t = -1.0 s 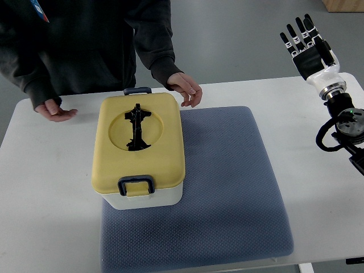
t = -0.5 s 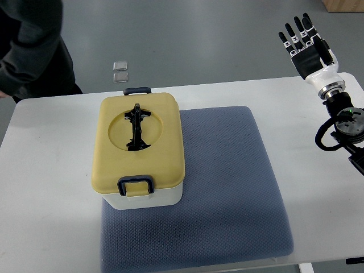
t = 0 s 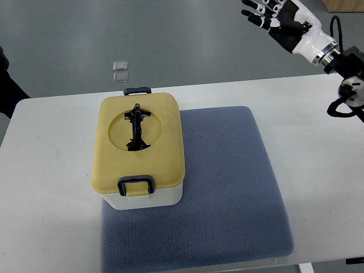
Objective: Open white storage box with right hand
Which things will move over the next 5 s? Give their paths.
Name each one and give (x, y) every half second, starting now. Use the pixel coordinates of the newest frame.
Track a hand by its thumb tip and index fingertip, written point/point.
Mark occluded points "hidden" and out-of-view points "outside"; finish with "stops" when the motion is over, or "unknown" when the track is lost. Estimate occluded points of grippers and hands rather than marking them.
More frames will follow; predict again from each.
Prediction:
yellow box lid with black handle: (138, 142) (138, 142) (138, 142) (138, 142) (138, 142) (138, 142) (138, 142) (137, 140) (159, 121) (219, 101) (252, 121)
white and black robot hand: (265, 22)/(251, 0) (211, 89)/(171, 58) (182, 108)/(136, 79) (171, 116)/(125, 87) (159, 121)/(113, 89) (147, 121)/(98, 86) (141, 125)/(92, 88) (138, 120)/(103, 101) (162, 96)/(136, 89) (224, 77)/(199, 70) (257, 100)/(236, 93)

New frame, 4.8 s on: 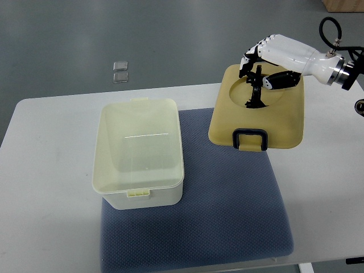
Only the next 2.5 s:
yellow box lid with black handle: (257, 106) (245, 142) (229, 167) stops
white and black robot hand: (263, 83)/(241, 76) (249, 123)/(229, 117) (234, 164)/(203, 136) (271, 95)/(251, 48) (266, 44)/(255, 16) (277, 50)/(267, 27)

